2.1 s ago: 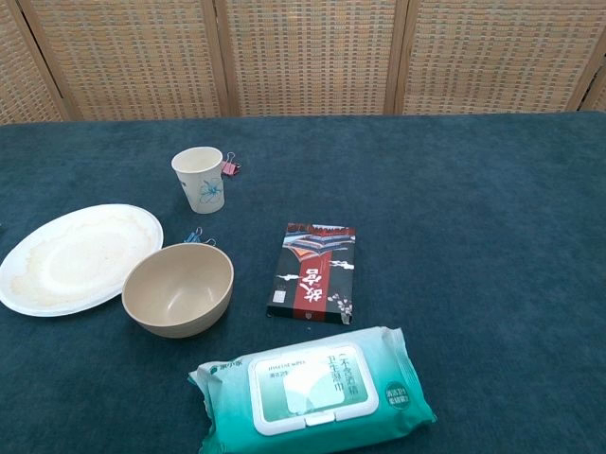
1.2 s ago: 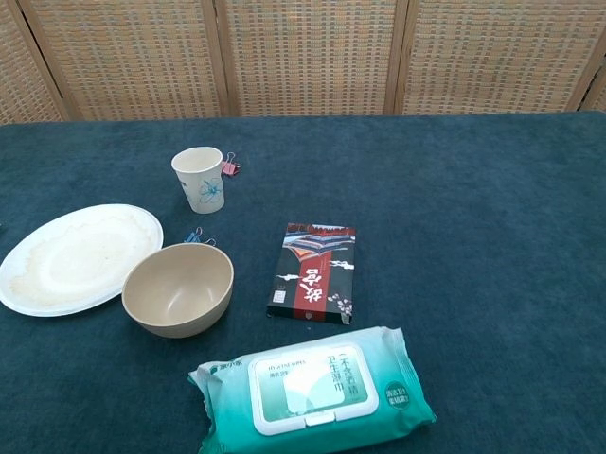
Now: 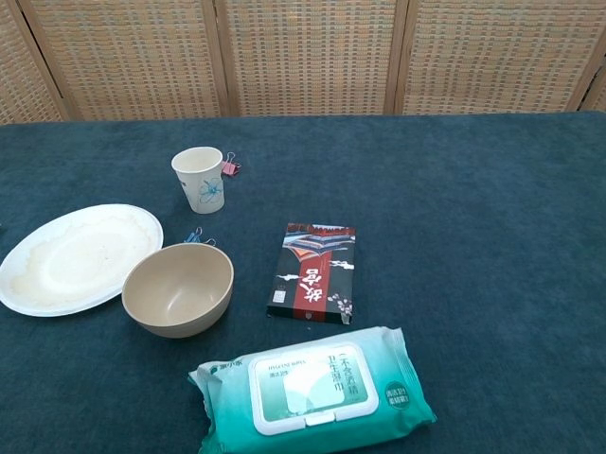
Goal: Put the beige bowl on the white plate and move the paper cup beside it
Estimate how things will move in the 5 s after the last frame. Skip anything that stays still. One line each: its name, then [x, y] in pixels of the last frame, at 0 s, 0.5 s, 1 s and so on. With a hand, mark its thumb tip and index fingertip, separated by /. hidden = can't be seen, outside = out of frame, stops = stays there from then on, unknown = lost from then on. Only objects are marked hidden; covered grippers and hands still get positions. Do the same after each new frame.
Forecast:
beige bowl: [178, 289] [178, 289] [178, 289] [178, 289] [178, 289] [156, 262] [122, 200] [41, 200] [53, 227] [71, 233] [72, 234]
five-fingered robot hand: outside [16, 307]/[51, 238] [59, 316]/[106, 255] [97, 327]/[134, 277] [126, 328]/[143, 300] [132, 304]/[136, 290] [94, 241]/[92, 229] [15, 237]/[10, 227] [33, 263]/[31, 252] [49, 269]/[53, 257] [46, 260]/[77, 205]

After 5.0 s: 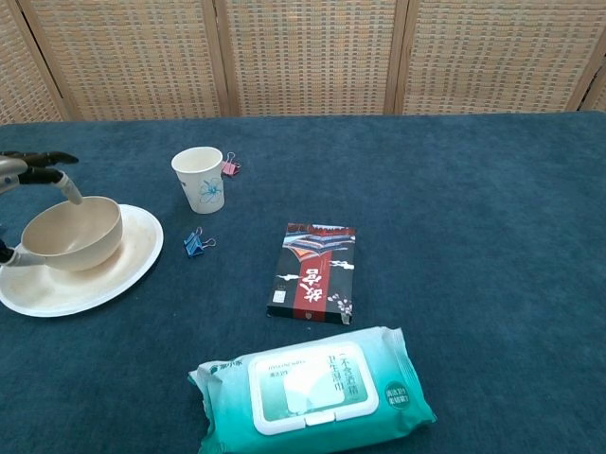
paper cup with blue flower: [200, 179] [200, 179] [200, 179] [200, 179] [200, 179] [200, 179] [198, 173] [191, 139] [100, 87] [4, 164] [33, 194]
five-fingered robot hand: [45, 259]/[79, 201] [58, 168]/[89, 112] [115, 169]/[134, 137] [161, 169]/[172, 152] [174, 170]/[183, 158] [176, 180]/[184, 168] [183, 180]/[185, 172] [175, 149]/[176, 139] [78, 98]/[74, 84] [0, 176]/[0, 159] [5, 204]/[4, 189]

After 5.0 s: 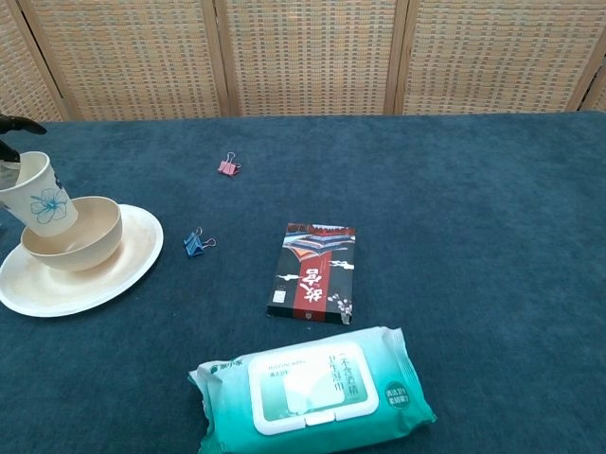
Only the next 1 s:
paper cup with blue flower: [33, 194] [50, 202] [65, 221]
five-fingered robot hand: [5, 204]/[4, 189] [25, 210]/[26, 198] [36, 225]/[60, 195]

